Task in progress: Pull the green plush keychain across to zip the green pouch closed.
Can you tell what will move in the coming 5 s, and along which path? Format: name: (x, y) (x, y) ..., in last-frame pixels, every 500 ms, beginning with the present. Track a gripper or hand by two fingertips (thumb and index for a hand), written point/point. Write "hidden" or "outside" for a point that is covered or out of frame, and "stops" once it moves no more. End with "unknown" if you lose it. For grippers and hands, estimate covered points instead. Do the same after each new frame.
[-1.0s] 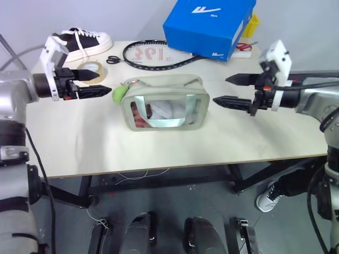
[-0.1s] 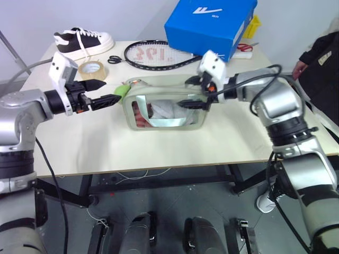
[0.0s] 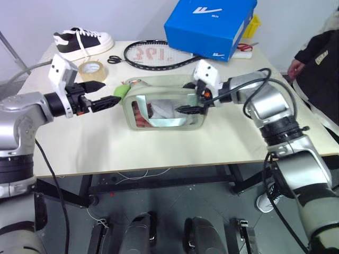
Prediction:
green plush keychain: (122, 93) (120, 94) (122, 92) (121, 92) (123, 89) (123, 83) (143, 67) (147, 75) stops
left gripper: (106, 85)/(121, 98) (102, 87)/(118, 99) (110, 83)/(125, 95) (112, 83)/(127, 96) (117, 86)/(131, 98) (122, 83)/(126, 86) (139, 65)/(143, 71) (131, 68)/(140, 81) (127, 92)/(134, 101) (133, 96)/(135, 98) (133, 97)/(135, 98)
right gripper: (183, 87)/(175, 110) (186, 89)/(177, 98) (183, 83)/(180, 93) (195, 85)/(193, 95) (197, 87)/(193, 93) (197, 89)/(193, 94) (196, 89)/(193, 94) (195, 89)/(193, 94) (195, 89)/(193, 94) (192, 88)/(188, 93) (172, 81)/(169, 87)
human hand: (291, 78)/(288, 76) (288, 81)/(285, 80) (301, 86)/(298, 85) (299, 79)/(297, 78) (298, 77)/(295, 77) (297, 83)/(293, 83) (297, 84)/(294, 84) (295, 85)/(292, 84) (295, 85)/(292, 85) stops

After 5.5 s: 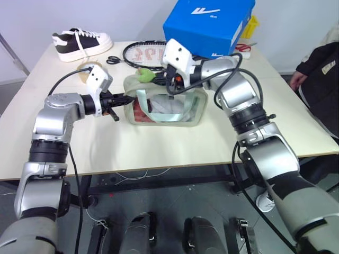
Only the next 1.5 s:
green plush keychain: (146, 75) (181, 72) (230, 70) (218, 100)
right gripper: (152, 75)/(150, 80) (185, 72)/(184, 77) (230, 71)/(229, 75) (216, 100)/(212, 104)
human hand: (294, 88)/(290, 87) (296, 85)/(292, 84) (298, 81)/(295, 81) (299, 90)/(295, 88)

